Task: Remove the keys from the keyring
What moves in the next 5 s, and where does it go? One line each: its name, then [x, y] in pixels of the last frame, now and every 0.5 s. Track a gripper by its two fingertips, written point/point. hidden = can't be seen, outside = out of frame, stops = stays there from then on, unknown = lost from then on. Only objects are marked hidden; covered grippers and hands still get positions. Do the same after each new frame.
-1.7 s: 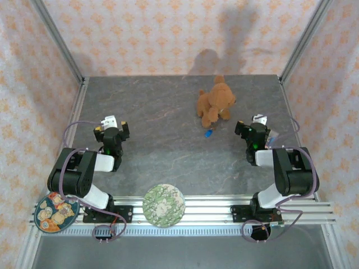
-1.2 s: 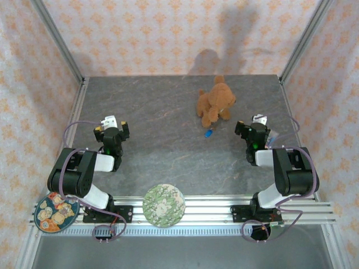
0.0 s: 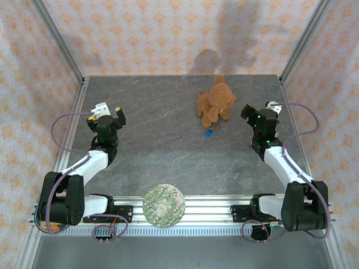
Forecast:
keyring with keys and blue tag: [210, 131] [210, 131] [210, 131] [210, 131] [210, 131] [209, 133] [206, 137] [204, 138] [207, 140] [203, 130] [194, 119]
robot's left gripper: [95, 116]/[115, 109] [121, 121]/[135, 116] [134, 131]/[147, 127] [135, 132]/[148, 128] [135, 133]/[148, 129] [136, 134]/[149, 130] [136, 134]/[149, 130] [136, 137]/[149, 133] [135, 136]/[148, 132] [141, 130]/[151, 127] [159, 116]/[166, 116]
robot's right gripper: [250, 107]/[268, 117] [234, 126]/[244, 135] [219, 131]/[226, 137] [217, 126]/[221, 131] [216, 125]/[218, 127] [209, 123]/[210, 125] [204, 131]/[207, 134] [206, 136]/[208, 137] [213, 138]/[213, 138] [207, 129]/[207, 129] [201, 114]/[201, 114]

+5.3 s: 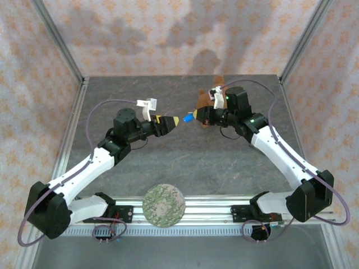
keyring with keys and blue tag: [190, 117] [187, 112] [187, 112] [186, 112] [181, 112] [177, 110] [177, 108] [180, 106] [183, 103] [182, 103] [182, 99]
robot's left gripper: [171, 118]/[178, 119] [179, 117]/[185, 117] [182, 115]/[185, 116] [182, 114]/[182, 114] [179, 112]/[179, 112] [172, 107]/[172, 107] [171, 107]/[171, 107] [175, 105]/[175, 105] [177, 102]/[177, 102] [177, 102]/[177, 102] [177, 99]/[177, 99]
robot's right gripper: [195, 114]/[195, 114] [192, 111]/[192, 111] [191, 111]/[191, 111] [190, 112]/[190, 112] [197, 109]/[202, 111] [198, 111]/[207, 113] [194, 111]/[204, 109] [184, 111]/[189, 106] [181, 111]/[186, 105] [180, 112]/[182, 108] [178, 110]/[180, 105]

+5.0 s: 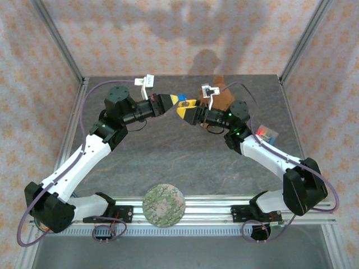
keyring with keys and blue tag: [182, 99] [177, 97] [175, 97] [174, 97] [174, 93] [172, 92] [169, 91] [166, 91] stops
robot's left gripper: [177, 98]/[177, 98] [171, 97]/[171, 97] [167, 96]/[167, 96] [167, 96]/[167, 96] [167, 93]/[168, 93] [168, 92]/[168, 92] [164, 92]/[164, 92] [159, 90]/[159, 90] stops
robot's right gripper: [178, 110]/[179, 105] [178, 107]/[178, 104] [178, 106]/[178, 104] [178, 103]/[181, 99] [177, 97]/[179, 93] [174, 95]/[171, 91] [171, 99]/[168, 95] [170, 99]/[169, 97] [169, 99]/[167, 98] [170, 95]/[167, 92] [166, 95]/[163, 93]

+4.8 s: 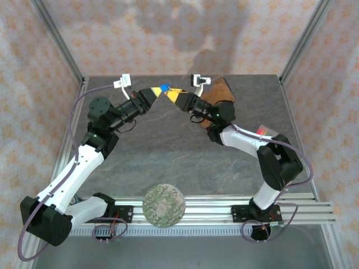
keyring with keys and blue tag: [166, 89] [163, 90] [160, 90] [160, 90] [159, 90] [155, 89] [151, 89] [151, 89] [152, 88] [148, 88] [146, 90]
robot's left gripper: [160, 89]/[160, 89] [159, 89]/[159, 89] [152, 89]/[152, 89] [153, 90]/[153, 90] [155, 90]/[155, 90] [147, 89]/[147, 89] [145, 89]/[145, 89] [145, 89]/[145, 89] [147, 89]/[147, 89] [140, 90]/[140, 90] [139, 92]/[139, 92]
robot's right gripper: [168, 94]/[165, 91] [164, 96]/[163, 94] [164, 95]/[163, 95] [164, 97]/[160, 95] [159, 94]/[156, 92] [156, 96]/[155, 95] [156, 96]/[155, 95] [155, 96]/[151, 94] [151, 95]/[148, 94] [149, 96]/[148, 96] [149, 97]/[149, 97]

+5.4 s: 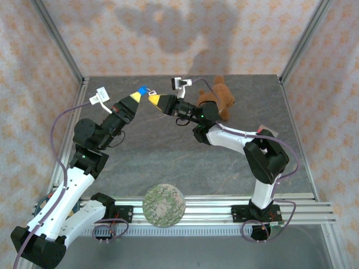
keyring with keys and blue tag: [146, 91] [146, 91] [146, 96] [162, 124] hidden [174, 125] [174, 124] [172, 123] [171, 122] stops
robot's left gripper: [139, 94]/[139, 94] [138, 93]/[138, 93] [138, 100]/[138, 99] [139, 114]/[141, 113] [142, 120]/[147, 119] [155, 121]/[163, 125] [162, 121]/[172, 131] [166, 117]/[176, 128] [169, 114]/[177, 123] [170, 114]/[178, 123] [172, 114]/[177, 120]
robot's right gripper: [150, 98]/[150, 98] [150, 98]/[150, 98] [152, 98]/[152, 98] [167, 122]/[167, 122] [179, 124]/[179, 124] [179, 122]/[179, 122] [176, 122]/[176, 122] [174, 123]/[174, 123] stops

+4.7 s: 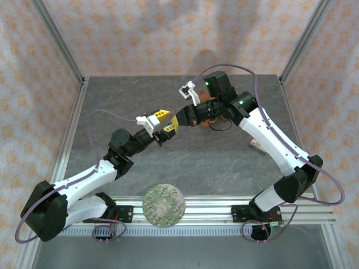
keyring with keys and blue tag: [170, 121] [169, 120] [169, 119] [170, 118] [170, 117] [172, 118] [175, 120] [177, 121] [178, 124] [178, 129] [179, 131]
robot's left gripper: [170, 113]/[178, 122] [172, 113]/[177, 120] [172, 114]/[176, 119] [174, 116]/[175, 118] [173, 116]/[174, 117] [174, 117]/[174, 117] [176, 119]/[177, 119] [178, 121]/[178, 121] [178, 123]/[178, 124] [179, 127]/[179, 128] [179, 129]/[179, 129]
robot's right gripper: [173, 122]/[173, 122] [173, 121]/[173, 121] [173, 121]/[173, 121] [174, 121]/[174, 121] [174, 119]/[174, 119] [177, 120]/[177, 120] [181, 121]/[181, 121] [184, 121]/[184, 121] [184, 126]/[184, 126] [183, 131]/[183, 131] [184, 134]/[184, 134]

